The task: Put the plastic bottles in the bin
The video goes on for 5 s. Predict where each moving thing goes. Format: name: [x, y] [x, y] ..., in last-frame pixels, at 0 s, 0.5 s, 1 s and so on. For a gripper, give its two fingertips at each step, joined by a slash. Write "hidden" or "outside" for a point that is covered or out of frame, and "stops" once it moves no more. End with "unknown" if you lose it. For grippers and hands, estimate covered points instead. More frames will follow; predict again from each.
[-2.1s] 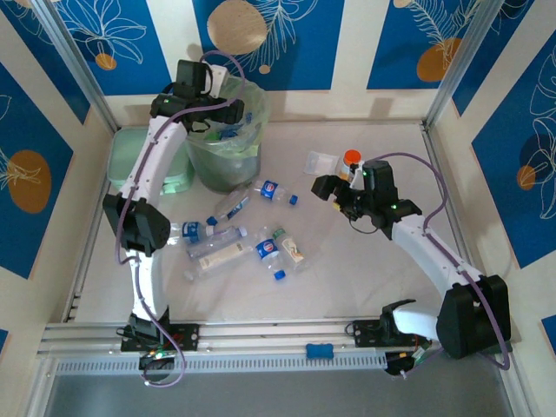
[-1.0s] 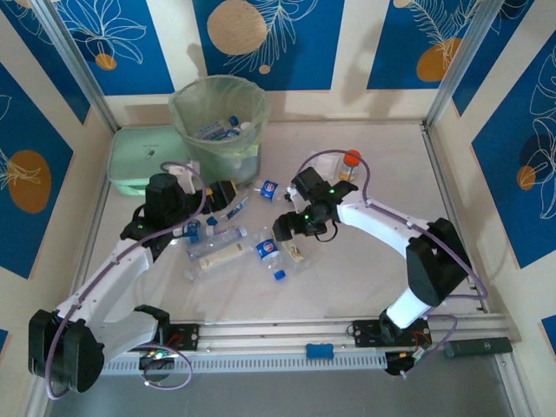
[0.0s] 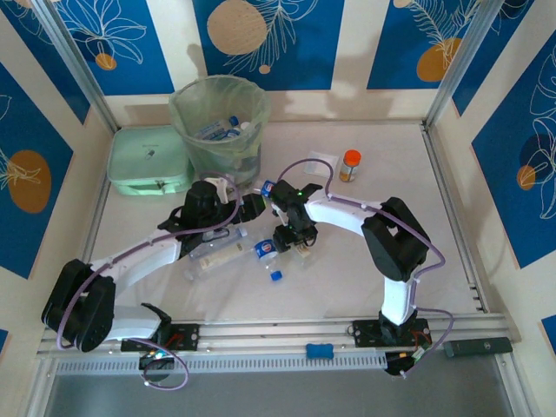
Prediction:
clear bottle with green neck band: [297, 245] [309, 210] [321, 192] [317, 192] [312, 192] [300, 185] [262, 146] [225, 88] [221, 101] [223, 113] [225, 125]
robot's left gripper: [244, 208]/[264, 202] [258, 209]/[279, 206] [292, 210]/[313, 213] [300, 209]/[320, 213] [304, 206]/[317, 209] [289, 212]/[303, 215] [257, 158]/[273, 162] [215, 96]/[234, 100] [211, 111]/[228, 115] [205, 117]/[232, 123] [207, 119]/[235, 121]
robot's right gripper: [286, 248]/[302, 240] [300, 208]/[314, 212] [313, 182]/[323, 192] [308, 185]/[317, 195] [306, 184]/[315, 195] [313, 175]/[328, 194] [315, 175]/[332, 193] [308, 184]/[327, 199] [307, 189]/[327, 203] [307, 192]/[328, 205] [296, 182]/[320, 188]

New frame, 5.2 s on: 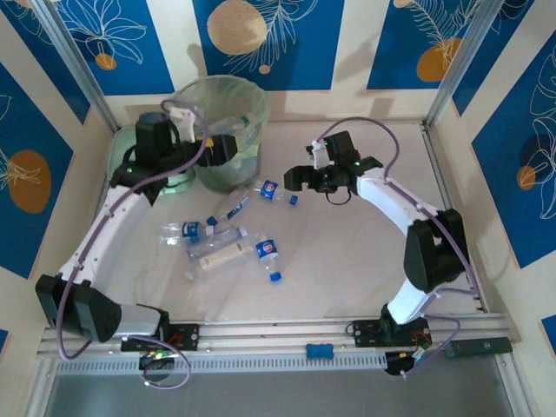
Pepsi bottle with blue cap: [274, 192] [274, 192] [274, 192] [267, 198] [267, 197] [268, 197] [274, 192] [269, 195] [258, 201] [250, 202] [240, 201]
robot's left gripper: [212, 142]/[236, 141] [215, 190]/[234, 184] [221, 198]/[237, 190] [224, 199]/[240, 191] [226, 200]/[243, 192] [231, 200]/[248, 193] [242, 196]/[259, 190] [248, 193]/[265, 186] [247, 191]/[262, 185] [249, 191]/[258, 186] [244, 190]/[254, 185]
robot's right gripper: [287, 185]/[310, 185] [271, 196]/[293, 186] [261, 198]/[282, 184] [261, 215]/[279, 199] [263, 210]/[278, 198] [269, 207]/[279, 199] [273, 202]/[285, 197] [259, 207]/[269, 203] [252, 213]/[261, 208] [248, 213]/[257, 209] [245, 214]/[260, 206]

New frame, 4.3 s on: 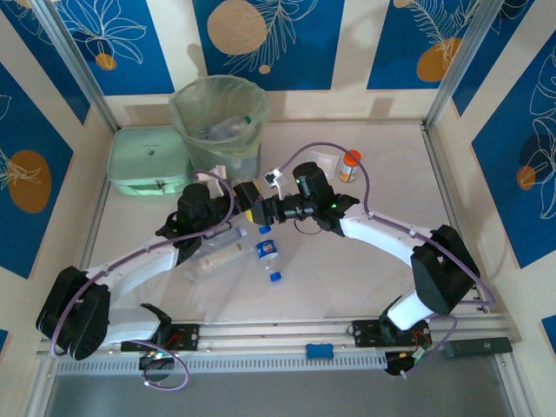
Pepsi bottle with blue cap: [254, 202] [244, 201] [235, 200] [217, 142] [218, 93] [223, 102] [245, 115] stops
robot's left gripper: [249, 191]/[259, 186] [248, 190]/[257, 185] [228, 188]/[238, 183] [210, 125]/[225, 126] [208, 76]/[225, 78] [219, 91]/[234, 93] [210, 92]/[240, 97] [196, 107]/[226, 109] [194, 179]/[218, 173] [199, 201]/[219, 189] [202, 206]/[220, 194]
robot's right gripper: [249, 214]/[257, 209] [246, 214]/[259, 207] [255, 205]/[272, 198] [274, 198]/[298, 198] [280, 200]/[304, 200] [281, 201]/[306, 201] [281, 203]/[306, 202] [277, 205]/[301, 204] [264, 217]/[289, 216] [258, 236]/[283, 232] [256, 240]/[278, 236]

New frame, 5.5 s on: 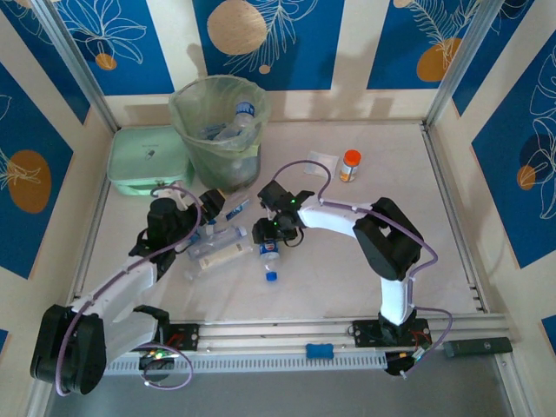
Pepsi bottle with blue cap: [268, 252] [277, 221] [282, 198] [282, 192] [283, 194] [282, 195] [276, 165] [250, 123] [218, 99] [214, 124] [212, 131]
robot's left gripper: [203, 206]/[220, 193] [217, 207]/[235, 196] [257, 197]/[276, 195] [275, 198]/[294, 199] [283, 197]/[293, 197] [282, 198]/[291, 198] [276, 178]/[285, 178] [241, 102]/[252, 102] [215, 101]/[228, 100] [210, 118]/[233, 118] [196, 114]/[225, 114]
robot's right gripper: [261, 239]/[278, 236] [271, 218]/[286, 221] [277, 182]/[290, 186] [279, 174]/[291, 178] [279, 179]/[292, 183] [288, 169]/[305, 176] [301, 175]/[319, 184] [310, 174]/[327, 183] [315, 177]/[333, 187] [312, 177]/[333, 188] [306, 180]/[326, 190]

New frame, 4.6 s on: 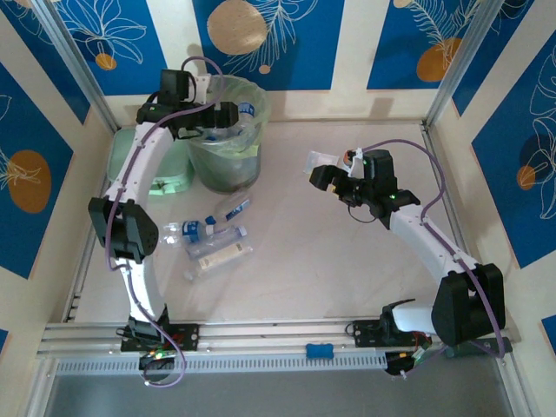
clear bottle with cream label: [221, 258] [221, 258] [221, 258] [221, 258] [222, 260] [224, 263] [230, 269] [235, 277] [236, 279] [248, 259] [269, 201]
clear bottle with pink label: [216, 242] [216, 242] [216, 242] [216, 242] [217, 244] [219, 247] [220, 251] stops
robot's left gripper: [208, 115]/[234, 115] [193, 121]/[221, 120] [187, 194]/[213, 188] [195, 229]/[220, 221] [204, 245]/[232, 241] [209, 254]/[239, 254] [217, 260]/[246, 265] [227, 266]/[253, 274] [231, 268]/[252, 276] [245, 253]/[259, 259] [269, 197]/[284, 203]
robot's right gripper: [312, 177]/[332, 188] [304, 181]/[324, 191] [292, 185]/[312, 195] [282, 183]/[303, 194] [284, 181]/[304, 192] [286, 184]/[306, 195] [287, 186]/[307, 198] [288, 186]/[308, 198] [289, 186]/[309, 198] [292, 186]/[312, 198] [302, 185]/[322, 198]

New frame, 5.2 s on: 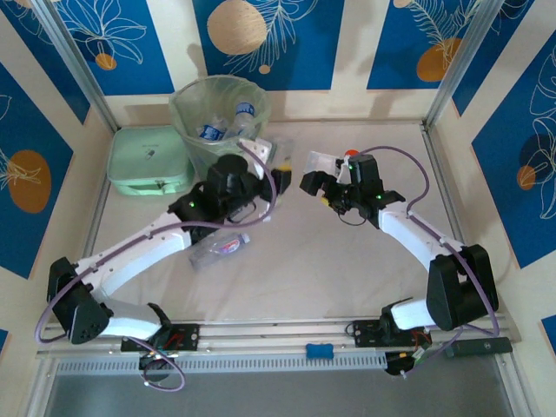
clear bottle with cream label: [276, 176] [242, 93] [233, 95] [223, 107] [218, 115] stops
clear bottle with pink label: [219, 251] [219, 251] [219, 251] [219, 251] [219, 251] [219, 251] [219, 251] [219, 251] [219, 251] [225, 256] [233, 243]
robot's left gripper: [272, 161]/[287, 168] [237, 75]/[255, 83] [233, 70]/[248, 81] [225, 94]/[238, 104] [217, 87]/[242, 105] [199, 82]/[234, 96] [189, 161]/[221, 162] [189, 224]/[217, 218] [195, 242]/[222, 236] [214, 257]/[242, 258] [225, 262]/[244, 266]
robot's right gripper: [302, 185]/[322, 198] [303, 184]/[323, 197] [310, 186]/[330, 198] [313, 187]/[333, 199] [312, 187]/[333, 199] [308, 189]/[328, 202] [298, 187]/[318, 199] [289, 186]/[310, 198] stops

